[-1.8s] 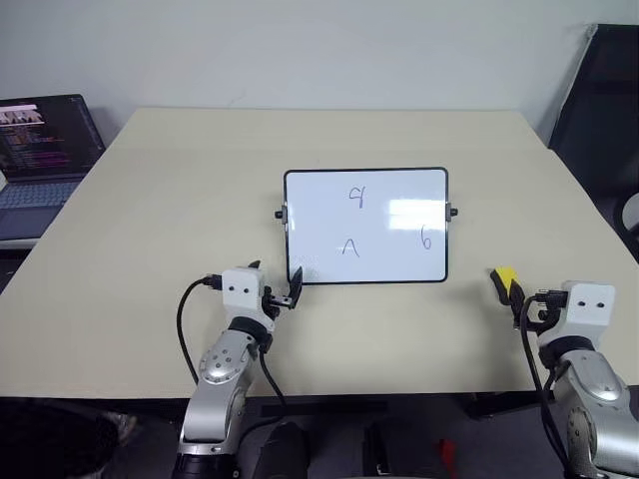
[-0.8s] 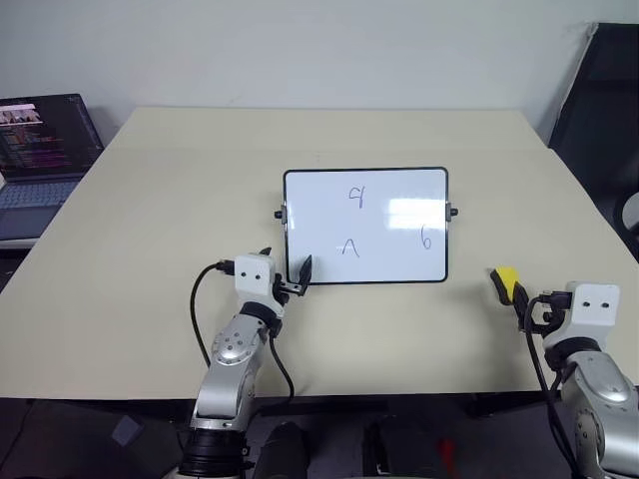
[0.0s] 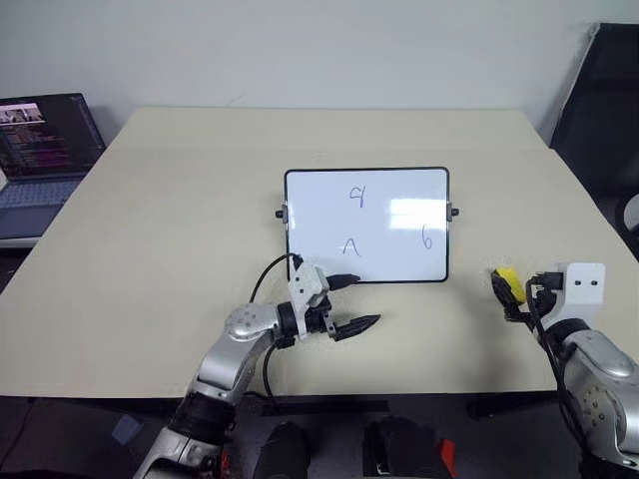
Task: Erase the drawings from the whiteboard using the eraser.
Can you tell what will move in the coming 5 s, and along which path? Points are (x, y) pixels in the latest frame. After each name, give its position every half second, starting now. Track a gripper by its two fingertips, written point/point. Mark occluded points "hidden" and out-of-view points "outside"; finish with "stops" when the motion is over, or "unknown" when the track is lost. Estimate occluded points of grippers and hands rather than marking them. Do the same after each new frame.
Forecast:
yellow and black eraser: (507, 285) (507, 285) (507, 285) (507, 285) (507, 285) (509, 283) (482, 258) (456, 227) (441, 218) (430, 224) (433, 246)
left gripper: (360, 278)/(380, 316) (376, 276)/(391, 318) (383, 280)/(396, 324) (381, 280)/(394, 324) (379, 279)/(392, 323) (377, 280)/(390, 323) (374, 248)/(393, 290) (367, 236)/(387, 274) (362, 234)/(383, 271) (359, 238)/(380, 274) (357, 241)/(378, 277)
right gripper: (493, 271)/(536, 274) (491, 274)/(529, 274) (492, 274)/(530, 273) (492, 273)/(526, 273) (491, 272)/(521, 273) (497, 272)/(518, 272) (465, 248)/(490, 248) (439, 218)/(465, 219) (424, 209)/(449, 208) (414, 218)/(439, 215) (418, 243)/(441, 238)

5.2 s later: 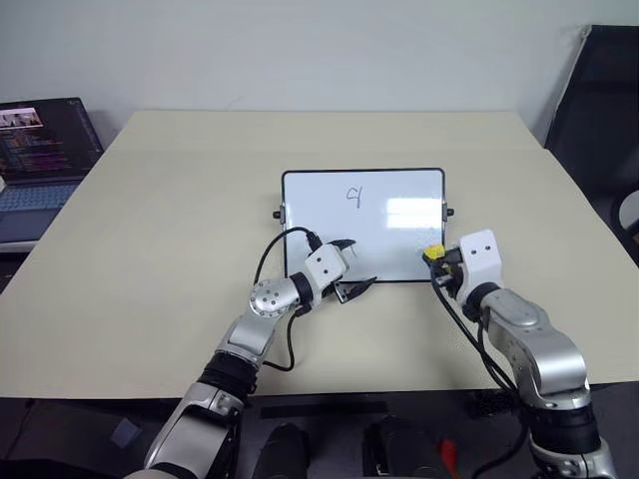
yellow and black eraser: (437, 258) (431, 240) (419, 211) (388, 201) (357, 192) (359, 197) (372, 211) (368, 198) (361, 197) (366, 211) (376, 205)
left gripper: (356, 242)/(377, 277) (339, 223)/(365, 256) (318, 200)/(351, 230) (319, 202)/(351, 232) (319, 205)/(351, 234) (320, 203)/(351, 233) (316, 204)/(349, 233) (316, 205)/(349, 234) (316, 205)/(348, 235) (314, 207)/(347, 236) (315, 219)/(347, 249)
right gripper: (423, 256)/(446, 250) (415, 237)/(440, 232) (401, 205)/(427, 202) (371, 199)/(395, 192) (341, 194)/(363, 183) (344, 198)/(366, 187) (356, 210)/(379, 201) (352, 197)/(375, 187) (346, 196)/(368, 187) (350, 210)/(372, 200) (360, 204)/(383, 194)

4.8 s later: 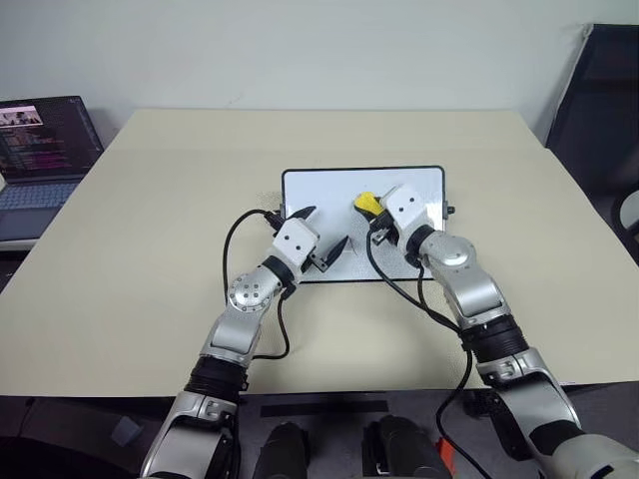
yellow and black eraser: (370, 208) (385, 202) (357, 219) (346, 235) (364, 245) (363, 243) (357, 247) (380, 254) (414, 261) (454, 270) (493, 279)
left gripper: (316, 207)/(348, 236) (313, 238)/(345, 270) (305, 246)/(335, 278) (300, 248)/(330, 279) (301, 243)/(332, 273) (305, 241)/(336, 271) (305, 241)/(336, 271) (304, 241)/(335, 271) (313, 247)/(340, 280) (339, 262)/(358, 300) (365, 277)/(375, 320)
right gripper: (354, 207)/(377, 197) (367, 200)/(391, 191) (339, 219)/(361, 207) (330, 237)/(350, 223) (349, 248)/(368, 234) (346, 244)/(366, 231) (342, 251)/(360, 236) (366, 258)/(383, 242) (399, 263)/(418, 250) (440, 268)/(461, 260) (482, 273)/(503, 270)

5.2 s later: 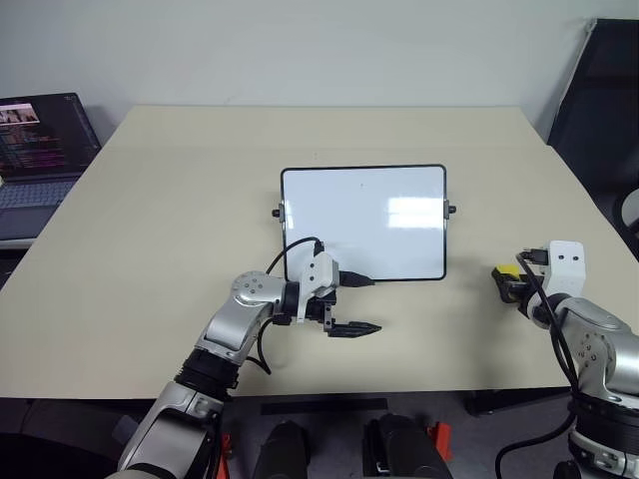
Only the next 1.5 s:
left gripper: (375, 283)/(382, 328) (374, 283)/(381, 328) (340, 272)/(359, 305) (285, 252)/(324, 265)
right gripper: (498, 275)/(520, 273) (490, 276)/(522, 273) (488, 277)/(528, 275) (485, 278)/(534, 277)

